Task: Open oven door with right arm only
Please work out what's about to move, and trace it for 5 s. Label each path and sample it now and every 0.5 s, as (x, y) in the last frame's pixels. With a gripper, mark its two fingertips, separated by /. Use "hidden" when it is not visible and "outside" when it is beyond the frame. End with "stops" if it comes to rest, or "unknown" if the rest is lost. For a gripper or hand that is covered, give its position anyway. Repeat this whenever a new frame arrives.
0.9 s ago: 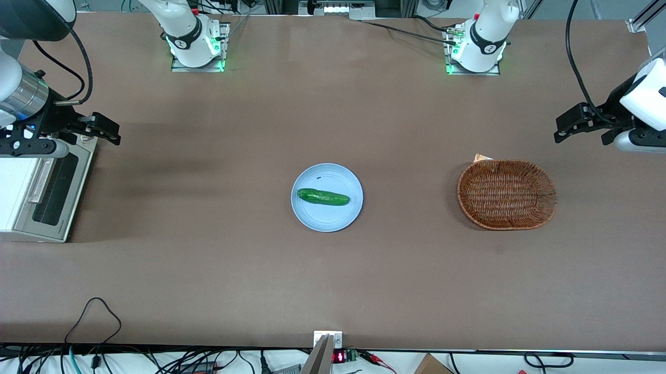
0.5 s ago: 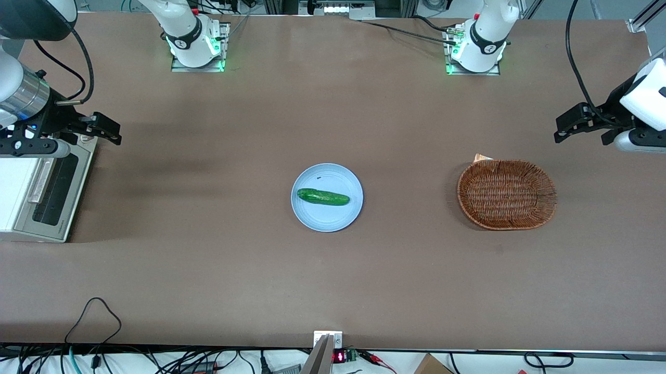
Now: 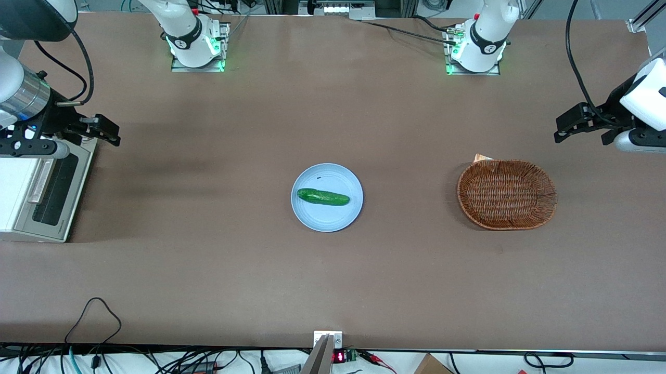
oven door with window: (56, 190) (56, 190) (56, 190) (56, 190) (56, 190) (56, 190) (56, 190) (56, 190) (60, 189) (73, 191) (88, 193)
left gripper: (119, 143)/(118, 129) (106, 145)/(107, 126) (101, 155)/(106, 142) (68, 178)/(73, 164) (48, 189)/(52, 174) (43, 189)/(47, 175) (41, 189)/(45, 175) (41, 189)/(45, 175) (50, 187)/(54, 174) (77, 190)/(81, 177) (109, 194)/(112, 182)

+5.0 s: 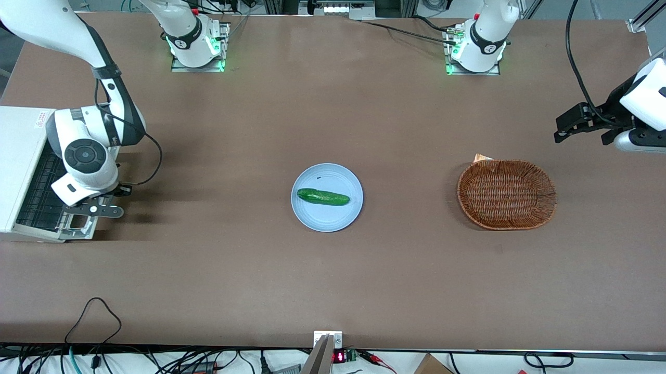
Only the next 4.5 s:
left gripper: (111, 194)/(114, 183) (119, 197)/(122, 186) (127, 199)/(130, 188) (134, 201)/(136, 190) (139, 202)/(141, 192) (140, 199)/(143, 188) (135, 181)/(140, 170) (115, 156)/(117, 143) (122, 148)/(119, 136) (124, 149)/(122, 134)

